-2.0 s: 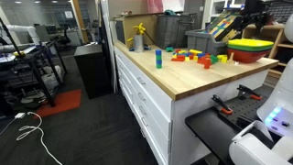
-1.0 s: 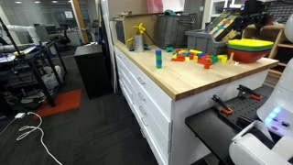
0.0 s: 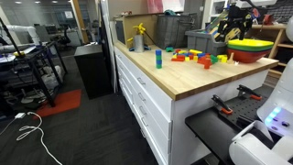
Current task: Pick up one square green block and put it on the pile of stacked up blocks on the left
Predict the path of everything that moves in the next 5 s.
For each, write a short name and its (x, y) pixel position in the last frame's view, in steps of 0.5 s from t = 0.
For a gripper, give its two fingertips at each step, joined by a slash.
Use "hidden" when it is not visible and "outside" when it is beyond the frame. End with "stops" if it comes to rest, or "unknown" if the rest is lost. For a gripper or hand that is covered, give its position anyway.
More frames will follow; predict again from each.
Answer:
green square block: (215, 60) (215, 60) (215, 60) (215, 60) (215, 60) (215, 60) (215, 60) (217, 60) (218, 60) (220, 60) (223, 59)
gripper: (239, 40)/(223, 42) (231, 40)/(215, 42) (225, 42)/(210, 44) (222, 43)/(208, 45) (223, 46)/(209, 48) (226, 52)/(212, 55) (224, 55)/(211, 57) (225, 57)/(213, 59) (221, 59)/(216, 60) (219, 60)/(219, 60) (223, 57)/(216, 58)

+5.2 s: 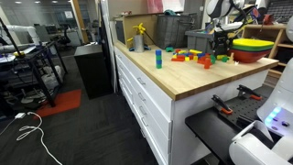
green square block: (224, 59) (224, 59) (224, 59) (225, 60) (225, 60) (224, 60) (221, 61) (219, 64) stops
gripper: (226, 54)/(216, 55) (229, 52)/(215, 54) (230, 55)/(216, 57) (229, 58)/(216, 60) (227, 57)/(213, 58) (226, 59)/(212, 60) (222, 60)/(209, 60) (220, 61)/(206, 59) (222, 50)/(208, 48) (230, 51)/(216, 51) (232, 56)/(218, 56)

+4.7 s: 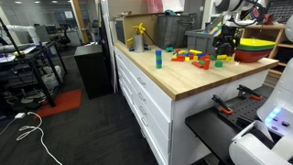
green square block: (219, 64) (219, 64) (219, 64) (219, 64) (219, 64) (220, 64) (223, 59) (223, 53) (217, 49) (211, 46) (201, 45)
gripper: (231, 54)/(218, 54) (232, 57)/(218, 57) (230, 59)/(217, 60) (229, 61)/(215, 61) (226, 63)/(214, 63) (223, 65)/(218, 65) (225, 60)/(221, 60) (225, 54)/(220, 55) (219, 49)/(214, 50) (214, 46)/(208, 47) (203, 46)/(197, 47)

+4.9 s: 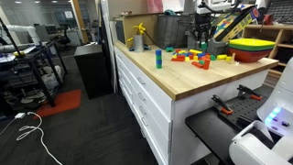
green square block: (204, 46) (192, 43) (187, 42) (186, 42) (179, 41) (172, 41) (165, 41) (161, 42) (160, 43) (159, 45) (159, 45)
gripper: (206, 47)/(200, 48) (194, 44)/(188, 44) (189, 44)/(184, 44) (189, 43)/(184, 44) (182, 42)/(176, 42) (173, 42)/(168, 42) (167, 41)/(162, 41) (162, 43)/(158, 43) (161, 44)/(157, 45) (161, 45)/(157, 46) (160, 47)/(156, 48)

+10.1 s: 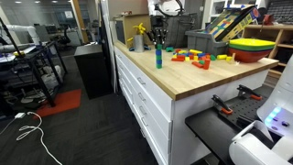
gripper: (161, 48)/(157, 48) (163, 47)/(153, 47) (164, 46)/(152, 46) (164, 46)/(152, 46) (164, 46)/(152, 46) (164, 46)/(152, 47) (164, 46)/(152, 47) (166, 46)/(153, 48) stops

